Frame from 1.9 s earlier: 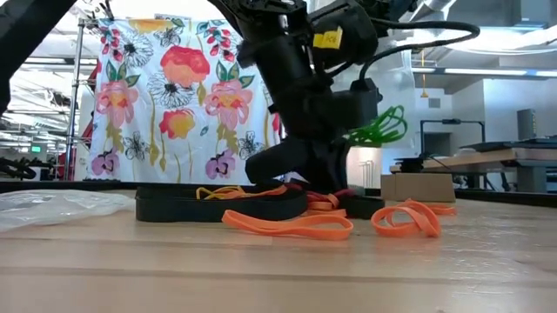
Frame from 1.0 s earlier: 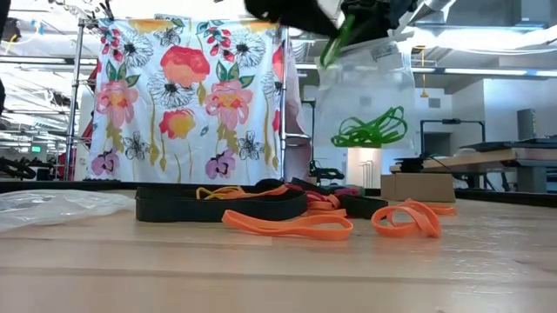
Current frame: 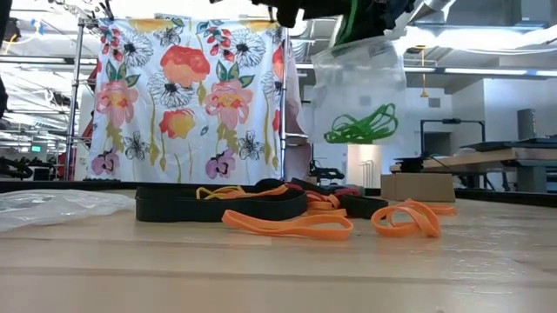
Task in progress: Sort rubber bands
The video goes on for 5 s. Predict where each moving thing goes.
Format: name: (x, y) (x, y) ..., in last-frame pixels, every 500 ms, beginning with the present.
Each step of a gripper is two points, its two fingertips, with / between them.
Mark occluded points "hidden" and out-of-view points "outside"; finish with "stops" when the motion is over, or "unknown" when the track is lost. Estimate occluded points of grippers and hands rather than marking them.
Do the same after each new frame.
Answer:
clear zip bag: (359, 91) (352, 83) (346, 74) (346, 65) (346, 56) (331, 43) (313, 30) (311, 37) (308, 44) (298, 47) (300, 42)
green rubber band: (346, 26) (338, 24) (331, 34) (330, 26) (328, 17) (318, 33) (306, 56) (305, 64) (303, 72) (293, 74) (294, 72)
bundle of green rubber bands: (363, 126) (357, 118) (352, 109) (350, 103) (348, 97) (331, 83) (310, 67) (308, 74) (305, 80) (292, 81) (296, 78)
robot's left gripper: (353, 8)/(353, 8) (344, 20)/(344, 20) (333, 44)/(333, 44) (331, 41)/(330, 42) outside outside (244, 15)/(242, 11) (238, 16)/(235, 10) (233, 30)/(231, 25) (234, 28)/(234, 25) (233, 1)/outside
robot's right gripper: (333, 52)/(333, 52) (329, 41)/(329, 41) (323, 19)/(323, 19) (323, 13)/(323, 13) (322, 13)/(322, 13) outside outside outside outside outside outside

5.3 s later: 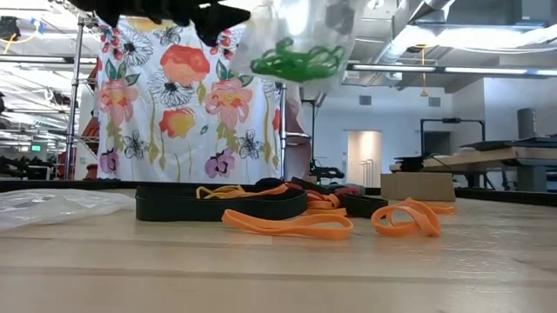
clear zip bag: (298, 33) (303, 36) (305, 34) (297, 34) (260, 54) (225, 71) (210, 80) (232, 99) (258, 103) (274, 93) (276, 93)
green rubber band: (294, 59) (297, 63) (298, 61) (291, 63) (247, 83) (209, 100) (202, 105) (222, 124) (249, 126) (265, 118) (269, 120)
bundle of green rubber bands: (298, 63) (301, 68) (303, 66) (295, 67) (250, 87) (211, 103) (205, 108) (224, 127) (252, 129) (269, 120) (272, 123)
robot's left gripper: (251, 18)/outside (271, 3)/outside outside outside (261, 2)/(261, 2) (215, 11)/(215, 11) (194, 35)/(194, 35) (222, 68)/(222, 68) (256, 59)/(256, 59) (257, 47)/(257, 47) (259, 42)/(259, 42)
robot's right gripper: outside outside outside outside outside/(328, 5) (369, 45)/(363, 60) (379, 83)/(377, 92) (368, 115)/(367, 120) (335, 118)/(333, 125) (330, 91)/(323, 102) (326, 88)/(323, 96)

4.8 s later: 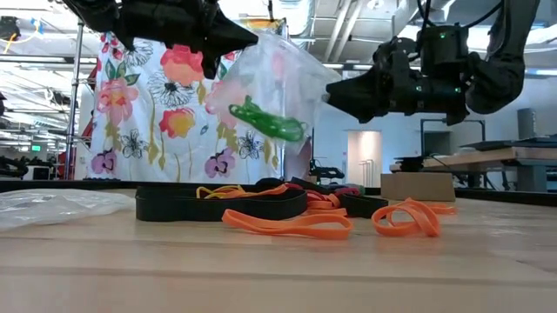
clear zip bag: (277, 91) (274, 103) (271, 120) (268, 137) (267, 139) (267, 141) (266, 143) (266, 143) (266, 143) (266, 143) (271, 143)
green rubber band: (266, 119) (271, 133) (274, 155) (277, 177) (275, 179) (273, 180) (272, 181) (272, 181) (272, 181) (272, 181) (281, 178)
bundle of green rubber bands: (269, 122) (274, 135) (278, 156) (282, 177) (280, 178) (278, 179) (276, 181) (276, 181) (276, 181) (276, 181) (285, 178)
robot's left gripper: (258, 42)/(258, 42) (258, 46)/(258, 46) (251, 73)/(251, 66) (292, 53)/(293, 38) (316, 88)/(318, 74) (318, 117)/(322, 106) (313, 111)/(317, 101) (313, 111)/(316, 104) (314, 108)/(314, 108) (312, 111)/(312, 111) (311, 113)/(311, 113)
robot's right gripper: (326, 89)/(323, 99) (324, 90)/(323, 93) (316, 119)/(316, 119) (309, 113)/(309, 113) (307, 118)/(307, 118) stops

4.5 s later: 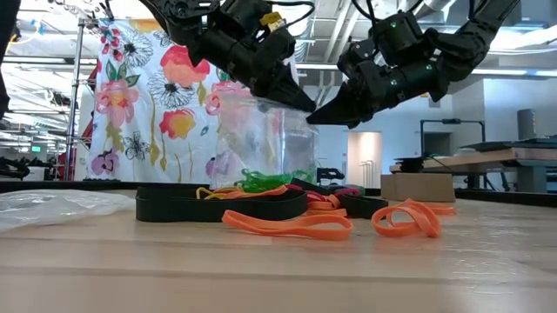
clear zip bag: (266, 143) (271, 143) (276, 142) (280, 142) (292, 136) (286, 138) (285, 139) (287, 138) (290, 136) stops
green rubber band: (272, 181) (281, 178) (290, 176) (298, 173) (310, 164) (305, 168) (303, 170) (305, 169) (308, 166) (310, 165) (312, 164)
bundle of green rubber bands: (276, 181) (285, 178) (293, 174) (302, 171) (313, 162) (309, 166) (307, 168) (309, 167) (311, 164) (313, 162) (315, 161)
robot's left gripper: (312, 111)/(312, 111) (311, 113)/(311, 113) (309, 112)/(309, 112) (317, 91)/(317, 91) (321, 82)/(321, 82) (320, 87)/(320, 86) (319, 87)/(320, 87) (320, 86)/(320, 86) (322, 83)/(322, 83) (321, 85)/(321, 85) (323, 81)/(323, 81)
robot's right gripper: (308, 120)/(308, 120) (309, 122)/(309, 122) (315, 116)/(313, 118) (339, 79)/(335, 84) (329, 73)/(327, 79) (328, 68)/(327, 74) (328, 67)/(327, 72) (328, 72)/(327, 77) (328, 71)/(326, 77) (329, 78)/(327, 84) (328, 78)/(326, 84)

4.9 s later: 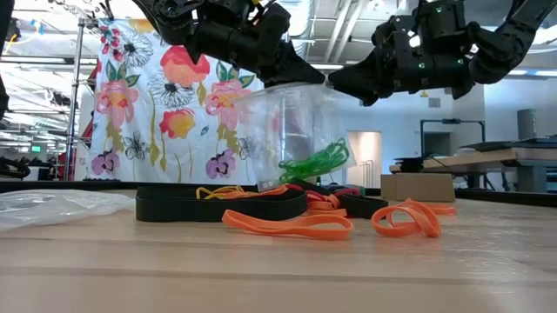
clear zip bag: (293, 135) (293, 135) (293, 135) (292, 136) (290, 137) (284, 141) (282, 142) (279, 143) (285, 140) (285, 139) (288, 138)
green rubber band: (312, 163) (311, 164) (311, 164) (311, 164) (308, 166) (300, 172) (299, 174) (296, 176) (302, 170) (304, 170) (307, 167)
bundle of green rubber bands: (315, 161) (315, 161) (314, 161) (314, 162) (312, 164) (304, 170) (302, 172) (299, 174) (305, 169) (307, 168) (310, 165)
robot's left gripper: (323, 80)/(323, 80) (323, 81)/(323, 81) (323, 81)/(323, 80) (322, 82)/(323, 81) (321, 85)/(321, 84) (318, 93)/(318, 92) (314, 99)/(314, 99) (315, 96)/(316, 96) (319, 90)/(319, 89) (319, 89)/(320, 88) (321, 85)/(321, 85)

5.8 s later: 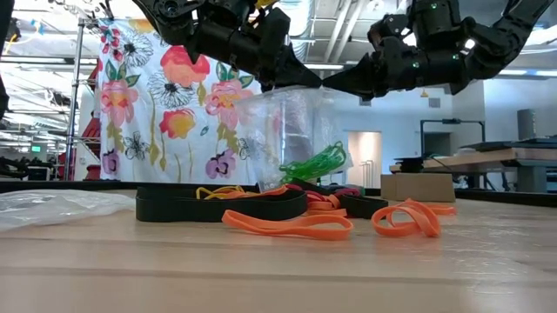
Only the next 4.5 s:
clear zip bag: (292, 136) (291, 136) (291, 136) (292, 137) (293, 138) (294, 139) (299, 134) (309, 122) (314, 114) (315, 116)
green rubber band: (311, 165) (309, 164) (309, 165) (310, 166) (312, 167) (313, 169) (318, 163) (328, 150) (333, 143) (334, 146)
bundle of green rubber bands: (314, 163) (312, 163) (313, 163) (314, 164) (315, 165) (317, 167) (322, 161) (331, 147) (336, 141) (337, 143)
robot's left gripper: (320, 86)/(321, 84) (321, 84)/(323, 81) (321, 84)/(322, 82) (321, 84)/(322, 83) (320, 87)/(320, 86) (319, 89)/(319, 88) (312, 94)/(312, 93) (286, 80)/(287, 79) (272, 84)/(272, 82) (268, 87)/(269, 86)
robot's right gripper: (323, 82)/(323, 82) (323, 82)/(323, 82) (323, 83)/(323, 83) (323, 83)/(323, 83) (323, 83)/(323, 83) (323, 85)/(323, 85) (324, 87)/(324, 87) (341, 66)/(341, 66) stops

